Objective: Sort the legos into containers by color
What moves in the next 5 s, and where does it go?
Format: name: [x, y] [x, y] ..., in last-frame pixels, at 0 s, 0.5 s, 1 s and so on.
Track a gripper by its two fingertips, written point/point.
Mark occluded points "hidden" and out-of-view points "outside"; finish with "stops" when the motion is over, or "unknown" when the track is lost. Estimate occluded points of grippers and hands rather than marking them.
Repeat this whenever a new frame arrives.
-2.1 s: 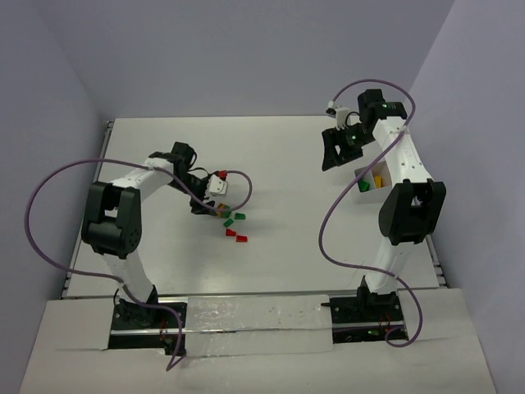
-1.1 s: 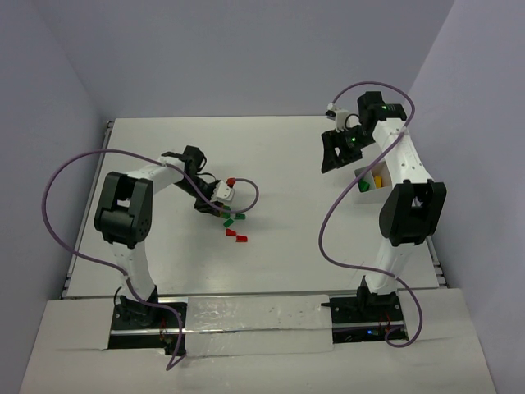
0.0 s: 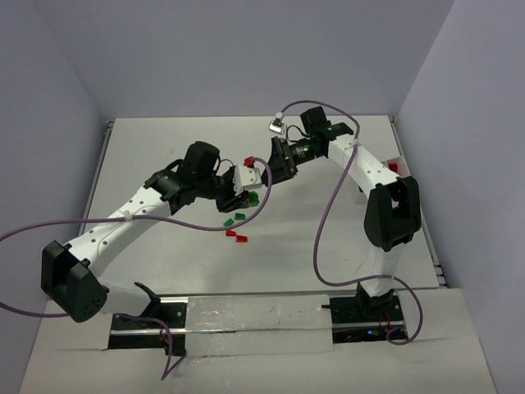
chunky green lego: [253, 199] [256, 194] [258, 192] [264, 192] [332, 163] hidden [366, 168] [364, 172] [361, 176] [361, 177] hidden
yellow lego: [247, 199] [250, 195] [252, 194] [253, 196] [245, 199] [246, 198] [247, 199] [246, 198] [246, 197] [240, 186] [234, 167]
robot's left gripper: [247, 195]/[248, 205] [249, 189]/[252, 199] [250, 187]/[253, 197] [251, 188]/[254, 199] [241, 194]/[245, 204] [243, 191]/[247, 201] [244, 193]/[248, 203] [243, 193]/[247, 202] [243, 192]/[247, 201] [237, 182]/[242, 189] [234, 169]/[234, 165]
robot's right gripper: [259, 183]/[264, 184] [254, 188]/[259, 190] [253, 190]/[256, 194] [258, 191]/[260, 194] [332, 164]/[338, 165] [365, 170]/[374, 167] [363, 171]/[371, 168] [359, 171]/[368, 168] [358, 172]/[372, 167] [336, 155]/[350, 150] [264, 161]/[272, 147]

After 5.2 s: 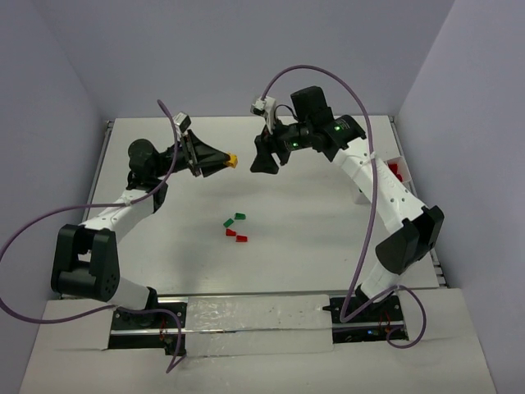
yellow lego: [231, 160] [231, 158] hidden [255, 157] [371, 162] [383, 173] [381, 178] stops
robot's left gripper: [231, 161]/[229, 156] [231, 160]/[228, 152] [230, 158]/[228, 150] [209, 148]/[209, 130] [178, 142]/[202, 143] [174, 152]/[200, 155] [175, 155]/[200, 157] [180, 160]/[203, 165] [174, 159]/[190, 160] stops
robot's right gripper: [251, 169]/[257, 154] [228, 167]/[236, 150] [223, 160]/[229, 150] [255, 156]/[259, 150] [367, 163]/[374, 160] [378, 174]/[385, 172] [376, 171]/[389, 167] [306, 169]/[316, 161] [244, 214]/[248, 205] [235, 218]/[238, 209] [237, 219]/[240, 212]

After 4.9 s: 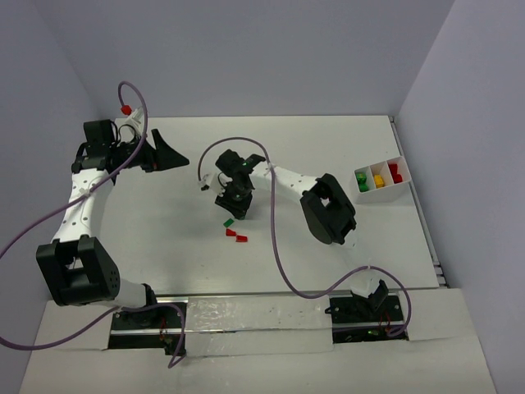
small green lego: [240, 216] [240, 216] hidden hidden hidden [367, 177] [363, 180] stops
robot's left gripper: [176, 162]/[188, 160] [174, 162]/[187, 160] [166, 161]/[184, 159] [166, 159]/[190, 158] [163, 158]/[187, 157] [161, 157]/[186, 156] [160, 156]/[185, 156] [160, 154]/[185, 154] [145, 153]/[168, 148] stops
robot's right gripper: [237, 219]/[239, 212] [238, 218]/[240, 215] [280, 186]/[282, 183] [374, 173]/[378, 171] [367, 178]/[371, 177] [364, 178]/[368, 177] [361, 180]/[368, 177] [334, 169]/[342, 164] [239, 218]/[247, 206] [220, 232]/[232, 216] [223, 228]/[233, 216]

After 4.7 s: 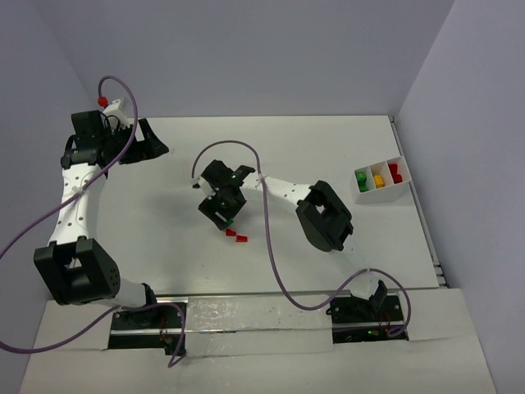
small green lego: [228, 222] [228, 222] hidden hidden [364, 179] stops
robot's left gripper: [145, 153]/[167, 148] [145, 154]/[168, 149] [146, 154]/[168, 149] [151, 154]/[172, 150] [156, 156]/[176, 151] [157, 156]/[177, 152] [156, 156]/[176, 152] [156, 156]/[176, 151] [156, 156]/[177, 151] [151, 154]/[171, 147] [148, 153]/[168, 146]
robot's right gripper: [220, 229]/[232, 214] [224, 227]/[231, 218] [255, 208]/[261, 202] [340, 182]/[344, 175] [358, 181]/[361, 173] [361, 182]/[362, 174] [363, 181]/[364, 173] [364, 183]/[366, 170] [353, 174]/[357, 158] [256, 202]/[264, 178] [222, 244]/[230, 221]

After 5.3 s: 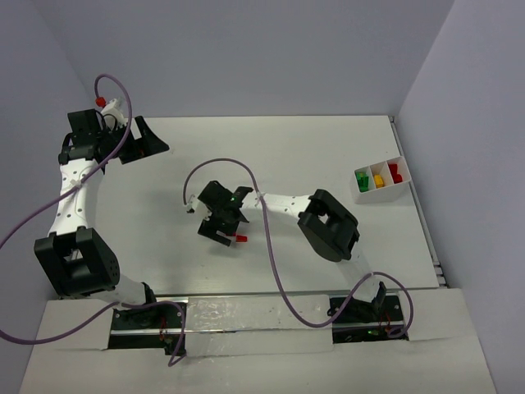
small red lego: [231, 232] [233, 233] [239, 228] hidden hidden hidden [395, 169] stops
robot's left gripper: [148, 153]/[168, 146] [149, 153]/[168, 146] [149, 153]/[168, 146] [167, 152]/[188, 149] [170, 147]/[190, 144] [169, 146]/[190, 144] [169, 145]/[190, 143] [169, 143]/[188, 140] [162, 144]/[181, 140] stops
robot's right gripper: [223, 241]/[231, 221] [226, 236]/[229, 228] [234, 215]/[237, 210] [333, 137]/[338, 134] [393, 149]/[399, 147] [394, 159]/[399, 157] [387, 166]/[404, 159] [301, 168]/[318, 150] [249, 244]/[254, 222] [241, 249]/[243, 227] [240, 239]/[240, 235]

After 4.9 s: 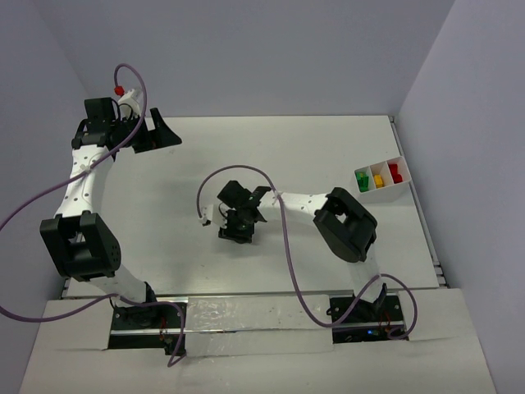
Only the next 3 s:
robot's left gripper: [162, 144]/[181, 140] [162, 144]/[181, 140] [180, 145]/[202, 147] [178, 145]/[201, 147] [177, 145]/[200, 147] stops
robot's right gripper: [239, 243]/[240, 232] [248, 231]/[248, 228] [358, 160]/[362, 158] [400, 164]/[404, 163] [399, 172]/[405, 170] [394, 169]/[410, 163] [325, 154]/[348, 140]

